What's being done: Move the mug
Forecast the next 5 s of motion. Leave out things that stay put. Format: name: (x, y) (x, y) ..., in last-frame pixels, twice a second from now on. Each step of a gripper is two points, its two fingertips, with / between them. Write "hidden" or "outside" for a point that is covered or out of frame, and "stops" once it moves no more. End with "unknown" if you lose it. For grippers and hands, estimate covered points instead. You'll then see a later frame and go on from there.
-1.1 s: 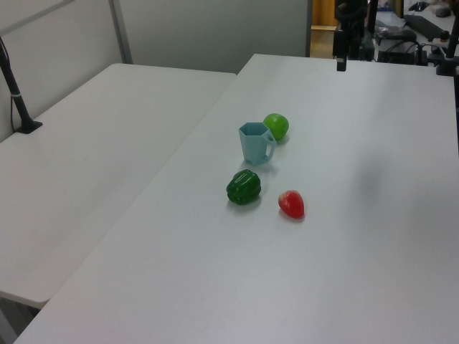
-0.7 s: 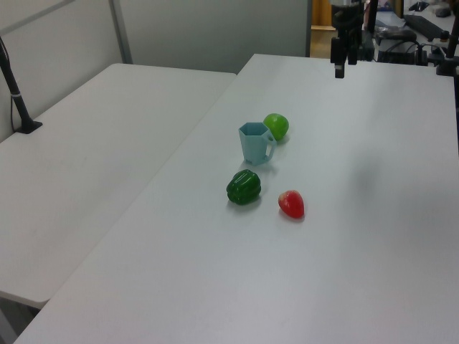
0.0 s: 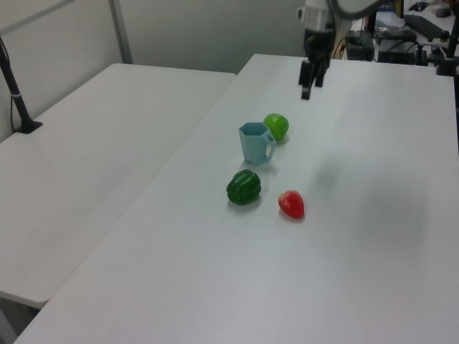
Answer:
light blue hexagonal mug: (256, 143) (256, 143) (256, 143) (256, 143) (256, 143) (255, 143) (253, 142) (258, 126) (287, 123) (307, 137) (313, 145)
robot gripper: (305, 98)/(318, 86) (283, 128)/(297, 115) (270, 143)/(285, 130) (265, 152)/(280, 139) (265, 154)/(277, 142) (267, 154)/(274, 147) (267, 152)/(273, 147) (273, 135)/(278, 131) (303, 132)/(308, 128) (323, 145)/(329, 141) (328, 156)/(337, 148)

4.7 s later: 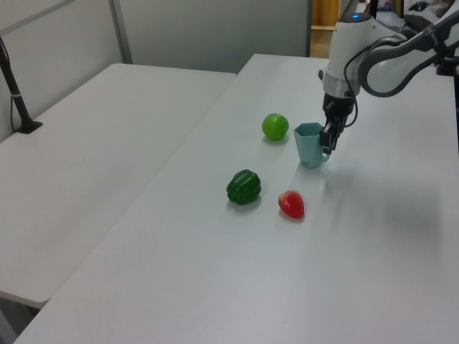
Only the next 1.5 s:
robot gripper: (327, 153)/(333, 149) (328, 158)/(339, 147) (326, 124)/(342, 110) (334, 77)/(351, 64)

